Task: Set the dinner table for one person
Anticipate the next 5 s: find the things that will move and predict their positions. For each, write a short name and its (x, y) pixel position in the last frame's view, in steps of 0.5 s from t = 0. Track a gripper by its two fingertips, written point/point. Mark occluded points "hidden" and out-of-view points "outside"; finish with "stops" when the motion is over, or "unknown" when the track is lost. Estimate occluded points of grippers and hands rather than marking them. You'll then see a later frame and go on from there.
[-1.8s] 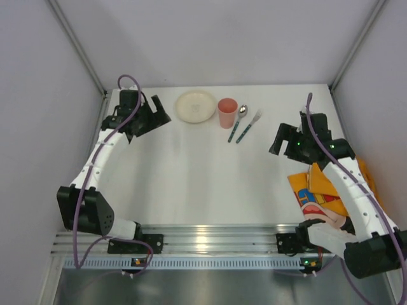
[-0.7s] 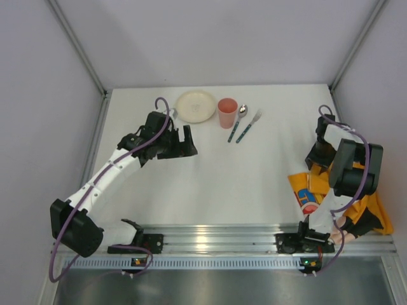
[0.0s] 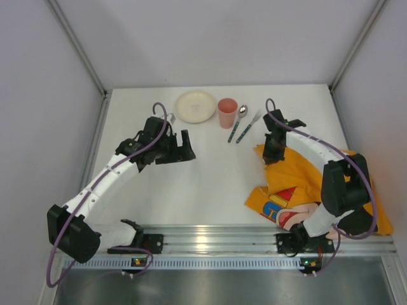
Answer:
orange Mickey Mouse placemat: (317, 193) (262, 181) (236, 177) (230, 176) stops
green-handled fork: (249, 126) (249, 126) (249, 126) hidden hidden (249, 126) (249, 126) (248, 126) (253, 120) (254, 94) (214, 132)
robot's left gripper: (174, 159)/(194, 157) (158, 152)/(181, 148) (149, 155)/(173, 150) (149, 151)/(173, 147) (153, 153)/(177, 150) (157, 153)/(180, 149) (156, 154)/(179, 149) (153, 157)/(176, 152) (152, 160)/(175, 154) (148, 158)/(172, 153) (141, 154)/(165, 151)
robot's right gripper: (268, 163)/(268, 163) (200, 152)/(201, 152) (174, 151)/(174, 151) (157, 140)/(174, 148) (245, 114)/(261, 121) (250, 114)/(262, 119) (250, 122)/(261, 126) (246, 122)/(252, 124) (251, 121)/(251, 121) (265, 83)/(266, 83) (199, 156)/(199, 156)

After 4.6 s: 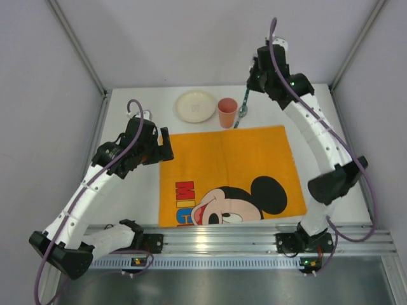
green-handled fork: (249, 84) (201, 149) (173, 186) stops
green-handled spoon: (238, 123) (238, 123) (238, 123) (238, 123) (238, 123) (238, 123) (238, 123) (242, 120) (257, 111) (280, 100) (290, 123)
robot's left gripper: (148, 158)/(172, 153) (137, 154)/(162, 150) (127, 161)/(153, 156) (128, 164)/(153, 160) (139, 168)/(163, 164) (155, 172)/(177, 169) (155, 169)/(177, 165) (156, 168)/(178, 163) (156, 167)/(177, 163) (159, 172)/(180, 169) (168, 177)/(188, 176)
robot's right gripper: (250, 82)/(251, 82) (189, 169)/(190, 169) (173, 180)/(174, 180) (168, 172)/(184, 172) (246, 92)/(259, 96) (235, 112)/(244, 114) (236, 119)/(244, 121) (240, 120)/(242, 120) (242, 118)/(244, 118) (279, 81)/(281, 82) (292, 126)/(294, 127)

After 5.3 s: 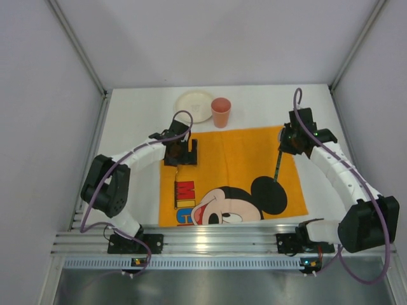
green-handled spoon: (280, 156) (259, 169) (261, 177) stops
pink cup: (221, 112) (221, 112) (221, 112) (221, 112) (224, 110) (242, 108) (269, 127) (264, 136) stops
robot's left gripper: (177, 165)/(195, 165) (180, 163)/(199, 162) (179, 155)/(199, 153) (176, 151)/(197, 149) (170, 149)/(191, 146) (163, 143)/(184, 139) (167, 127)/(186, 121) (163, 125)/(181, 117) (171, 117)/(187, 108) (178, 117)/(187, 110) (186, 113)/(186, 113)
robot's right gripper: (281, 149)/(282, 149) (258, 163)/(260, 163) (253, 172)/(266, 173) (236, 112)/(255, 113) (231, 113)/(234, 114) (257, 99)/(259, 100) (277, 138)/(279, 139) (267, 139)/(280, 142) (273, 122)/(296, 128) (300, 120)/(325, 131) (302, 124)/(327, 134)

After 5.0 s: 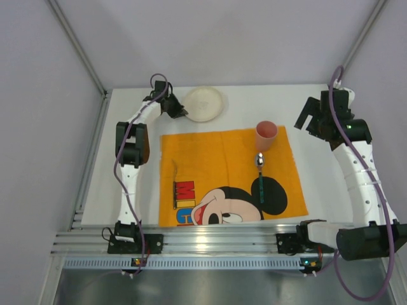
cream plate: (203, 104) (204, 103) (221, 164) (216, 182) stops
robot's left gripper: (186, 113)/(186, 113) (183, 104)/(183, 104) (200, 177)/(200, 177) (186, 174)/(205, 174) (147, 136)/(170, 136) (133, 159)/(154, 157) (135, 150)/(155, 149) stops
robot's right gripper: (302, 124)/(327, 134) (302, 115)/(327, 125) (304, 123)/(329, 134) (308, 134)/(334, 146) (295, 135)/(319, 143) (293, 136)/(317, 144) (285, 137)/(308, 144) (270, 140)/(293, 144) (284, 153)/(307, 156) (288, 142)/(310, 145) (285, 141)/(308, 142)

